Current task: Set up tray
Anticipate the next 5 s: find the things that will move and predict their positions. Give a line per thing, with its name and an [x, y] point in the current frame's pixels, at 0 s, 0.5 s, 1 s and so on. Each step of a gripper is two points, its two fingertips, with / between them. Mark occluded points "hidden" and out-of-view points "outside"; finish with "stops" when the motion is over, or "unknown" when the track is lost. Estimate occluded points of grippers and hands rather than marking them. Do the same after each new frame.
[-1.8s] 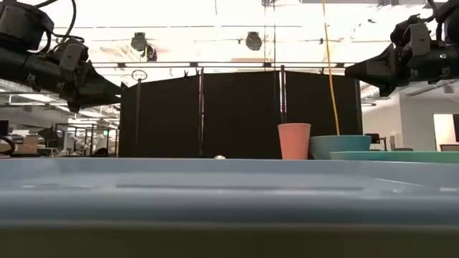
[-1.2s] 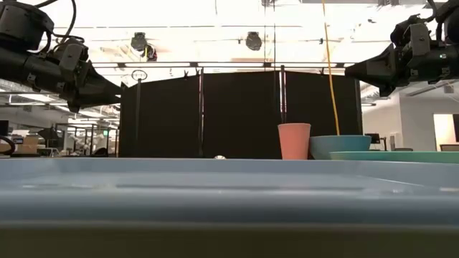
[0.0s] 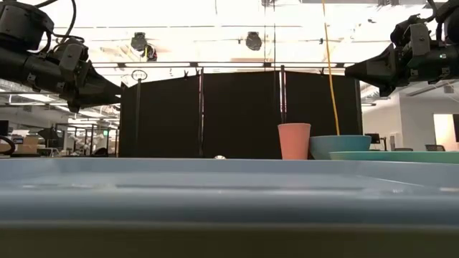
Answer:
robot's right gripper: [348, 74]/[347, 76] [348, 74]/[347, 76] [348, 74]/[347, 76] [348, 74]/[347, 76] [348, 74]/[347, 76] [348, 68]/[347, 70] [346, 44]/[346, 47] [314, 88]/[316, 88] [307, 102]/[310, 101] [297, 114]/[305, 114] [303, 128]/[311, 127]

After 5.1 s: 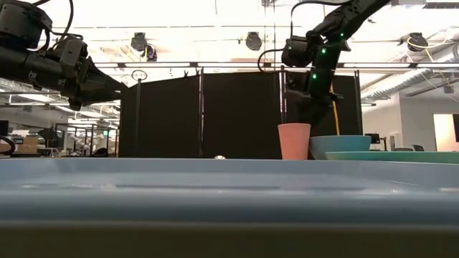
pink cup: [294, 142] [288, 137] [270, 119] [287, 125] [304, 131] [315, 133] [311, 134] stops
green plate: [396, 158] [396, 158] [396, 158] [396, 158] [396, 158] [396, 158] [396, 158] [396, 157] [396, 157] [396, 156] [391, 145]
robot's right gripper: [304, 130]/[312, 129] [299, 130]/[300, 130] [270, 84]/[270, 85] [291, 74]/[291, 74] [305, 113]/[305, 113] [310, 116]/[312, 118] [304, 115]/[308, 117] [352, 76]/[357, 81] [443, 138]/[450, 144] [435, 166]/[442, 171] [402, 157]/[402, 158]

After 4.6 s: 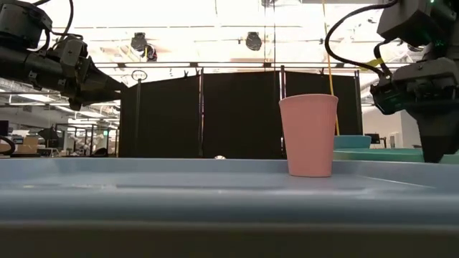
green plate: [396, 156] [389, 142] [383, 129] [369, 113] [330, 89] [293, 56] [245, 36] [242, 57] [316, 81] [331, 97] [330, 146]
robot's right gripper: [432, 169]/[437, 172] [395, 151]/[395, 151] [367, 107]/[367, 107] [341, 56]/[341, 56] [329, 38]/[329, 38] outside outside outside outside outside outside

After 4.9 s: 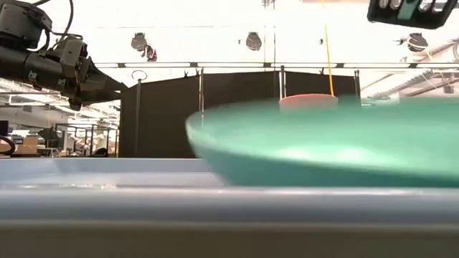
green plate: [331, 146] [322, 147] [313, 148] [304, 148] stops
robot's right gripper: outside outside outside [306, 78]/[309, 79] [305, 120]/[310, 121] [303, 142]/[309, 140] [310, 147]/[312, 147] [301, 125]/[301, 125] outside outside [379, 40]/[378, 40]

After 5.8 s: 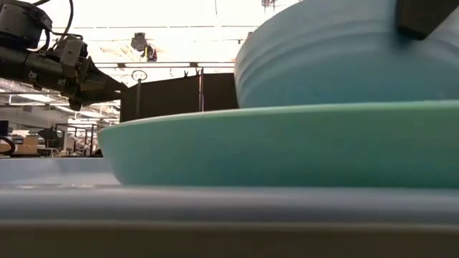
robot's left gripper: [123, 95]/[125, 87] [123, 95]/[125, 87] [123, 95]/[125, 87] [123, 95]/[125, 87] [123, 95]/[125, 87] [123, 96]/[125, 86] [121, 99]/[125, 90] [119, 121]/[125, 107] [109, 163]/[122, 150] [123, 168]/[137, 159] [139, 176]/[153, 167]
robot's right gripper: [395, 67]/[387, 76] [458, 20]/[417, 67] outside [357, 20]/[354, 28] [364, 35]/[359, 42] [354, 56]/[350, 61] [348, 72]/[345, 77] stops

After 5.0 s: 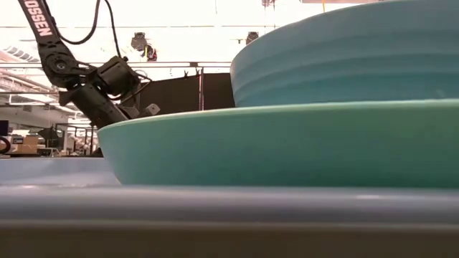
yellow cloth napkin: hidden hidden hidden [136, 137] [87, 145] [64, 151] [52, 168] [59, 173] stops
robot's left gripper: [139, 176]/[153, 167] [147, 175]/[149, 174] [160, 153]/[160, 153] [127, 119]/[127, 119] [68, 114]/[68, 114] outside outside outside outside outside outside

